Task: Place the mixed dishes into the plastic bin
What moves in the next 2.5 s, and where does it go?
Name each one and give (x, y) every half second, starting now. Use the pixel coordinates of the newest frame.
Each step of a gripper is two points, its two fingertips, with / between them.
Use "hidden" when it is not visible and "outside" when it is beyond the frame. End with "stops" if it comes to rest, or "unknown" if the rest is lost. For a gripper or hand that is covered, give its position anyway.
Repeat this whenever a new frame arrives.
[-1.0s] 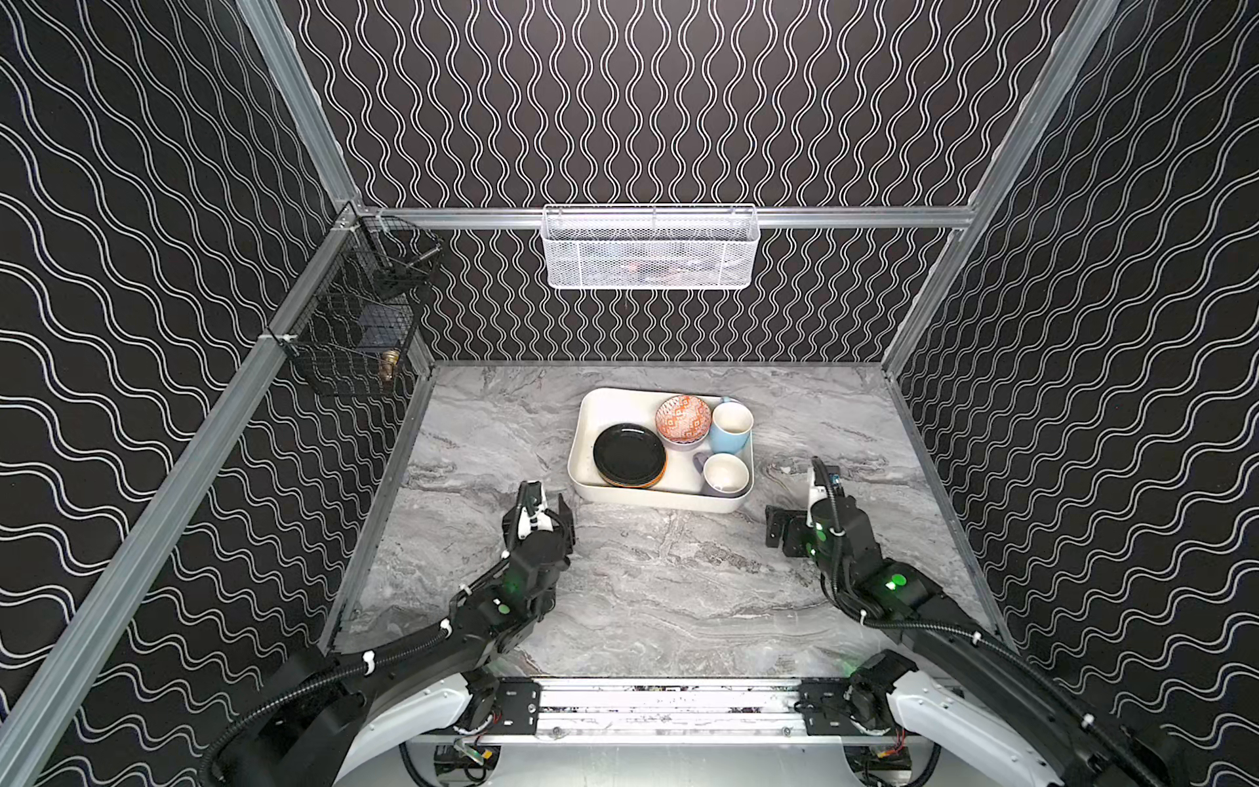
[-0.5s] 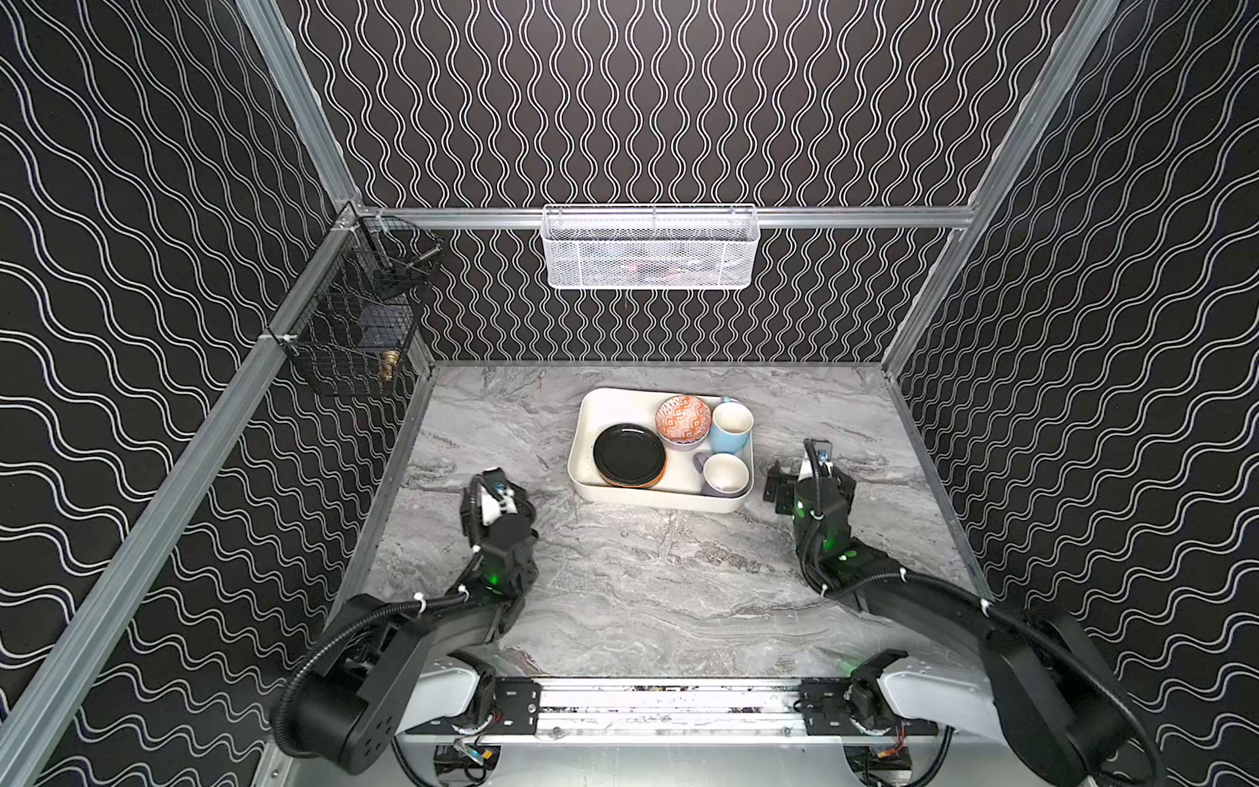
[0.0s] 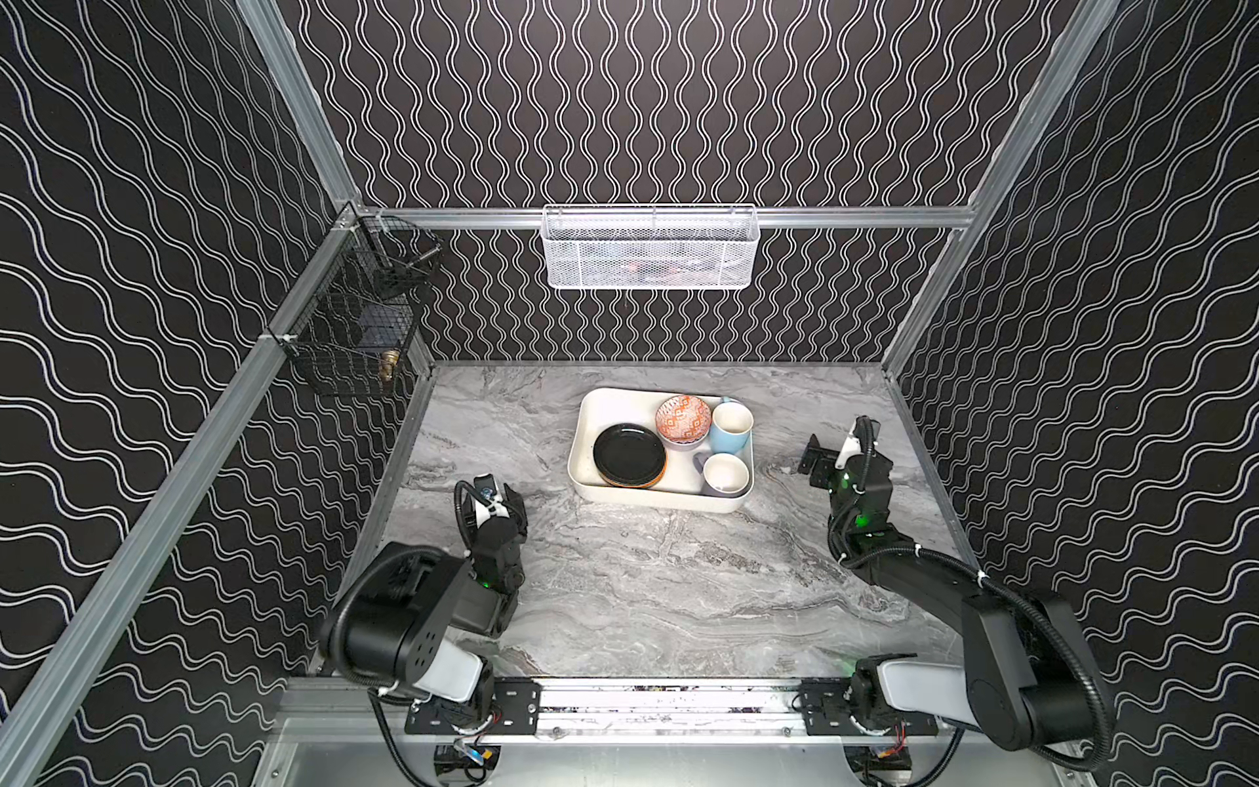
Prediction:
robot's left gripper: (470, 495)/(505, 486) (483, 480)/(533, 474) stops
robot's right gripper: (819, 434)/(872, 443) (821, 459)/(872, 467) stops

